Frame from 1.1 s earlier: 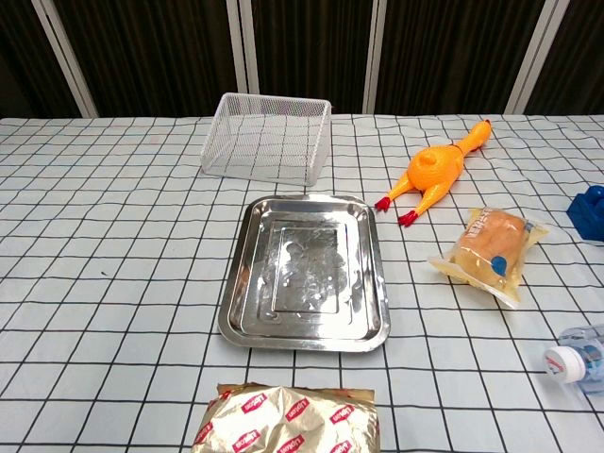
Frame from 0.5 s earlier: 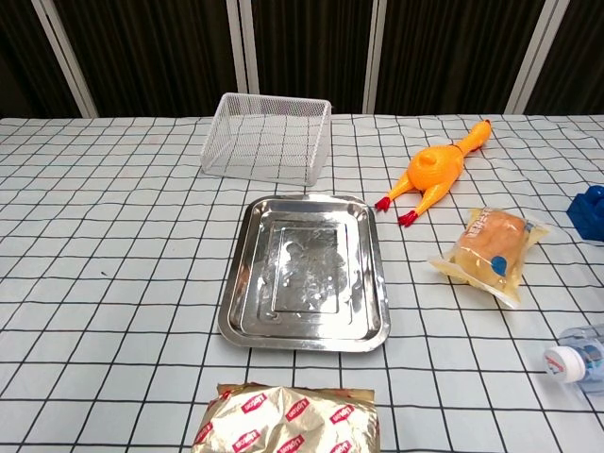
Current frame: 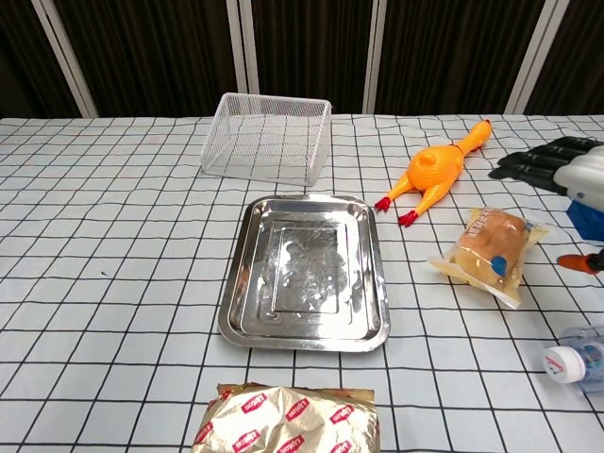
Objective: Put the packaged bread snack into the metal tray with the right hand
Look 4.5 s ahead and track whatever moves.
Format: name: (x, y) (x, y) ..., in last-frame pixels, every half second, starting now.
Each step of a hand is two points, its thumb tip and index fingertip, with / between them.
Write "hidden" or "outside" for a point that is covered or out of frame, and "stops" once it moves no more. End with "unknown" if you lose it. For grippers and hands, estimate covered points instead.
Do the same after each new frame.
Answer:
packaged bread snack: (491, 252) (491, 253) (492, 254) (491, 252) (452, 241) (343, 249) (295, 270) (305, 288) stops
five-fingered robot hand: (559, 260)/(490, 175) (521, 276)/(449, 205) (509, 282)/(446, 225) (500, 277)/(456, 234) (469, 269)/(414, 220) (366, 275)/(303, 222) (316, 294)/(253, 243) (333, 271)/(251, 204) (422, 234)/(351, 149) outside

